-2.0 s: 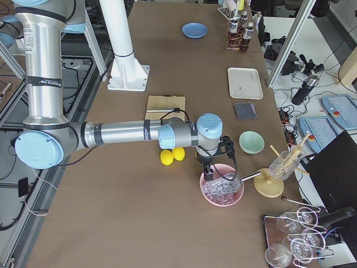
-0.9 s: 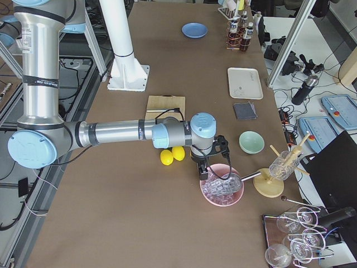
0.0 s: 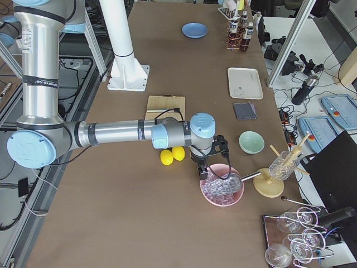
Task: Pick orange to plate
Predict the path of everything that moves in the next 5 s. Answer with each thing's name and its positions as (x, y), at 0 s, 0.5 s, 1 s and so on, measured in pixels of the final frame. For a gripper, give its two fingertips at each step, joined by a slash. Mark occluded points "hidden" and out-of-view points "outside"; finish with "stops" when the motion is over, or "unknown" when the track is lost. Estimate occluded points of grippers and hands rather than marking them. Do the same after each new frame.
blue plate: (195, 30) (195, 30) (195, 30) (195, 30) (195, 30) (195, 30) (195, 31) (196, 34) (200, 41) (201, 50) (196, 59)
robot's left gripper: (195, 2)/(194, 5) (195, 2)/(194, 6) (193, 5)/(193, 9) (194, 10)/(193, 14) (195, 19)/(194, 23) (195, 24)/(194, 27) (195, 27)/(194, 29) (197, 29)/(197, 29) (200, 34)/(200, 34) (197, 45)/(197, 45) (188, 58)/(189, 58)
robot's right gripper: (196, 159)/(201, 177) (194, 160)/(200, 178) (193, 160)/(198, 179) (192, 160)/(197, 178) (190, 160)/(195, 178) (189, 160)/(193, 178) (189, 159)/(194, 177) (193, 153)/(198, 170) (198, 132)/(202, 148) (200, 123)/(203, 137) (203, 119)/(206, 131)

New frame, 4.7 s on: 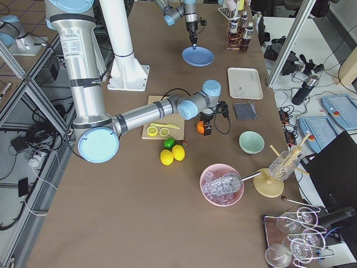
blue plate: (198, 56) (194, 62) (189, 68) (186, 73) (184, 74) (183, 75) stops
orange: (203, 127) (203, 127) (203, 127) (203, 127) (204, 124) (205, 121) (203, 112) (193, 84) (187, 77) (183, 74) (183, 75)
robot's left gripper: (193, 52)/(193, 52) (187, 60)/(187, 60) (184, 63)/(184, 63) (182, 65)/(182, 65) (181, 67)/(181, 67) (179, 68)/(180, 69) (189, 55)/(192, 57) (197, 39)/(198, 42) (200, 32)/(200, 37) stops
robot's right gripper: (202, 121)/(205, 134) (203, 117)/(206, 130) (203, 122)/(206, 134) (202, 122)/(205, 134) (201, 122)/(204, 134) (201, 123)/(203, 133) (204, 109)/(206, 118) (194, 79)/(194, 88) (184, 70)/(184, 78) (183, 72)/(183, 80) (183, 74)/(182, 82)

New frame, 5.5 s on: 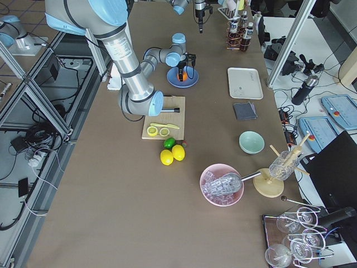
robot's left gripper: (201, 30)/(200, 34) (200, 30)/(200, 34) (200, 26)/(201, 30) (204, 12)/(203, 16) (204, 2)/(203, 7) (204, 2)/(203, 6) (204, 1)/(203, 5) (204, 0)/(204, 3) outside/(204, 2) outside outside
robot's right gripper: (182, 74)/(181, 81) (181, 71)/(180, 80) (188, 77)/(187, 87) (196, 104)/(198, 116) (195, 148)/(200, 164) (192, 179)/(197, 198) (193, 180)/(198, 200) (197, 178)/(203, 199) stops

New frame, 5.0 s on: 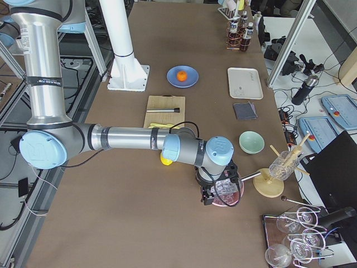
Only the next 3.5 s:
robot's right gripper: (198, 180)/(203, 200) (199, 178)/(205, 198) (200, 177)/(206, 198) (200, 179)/(206, 199) (199, 178)/(205, 198) (201, 175)/(207, 195) stops

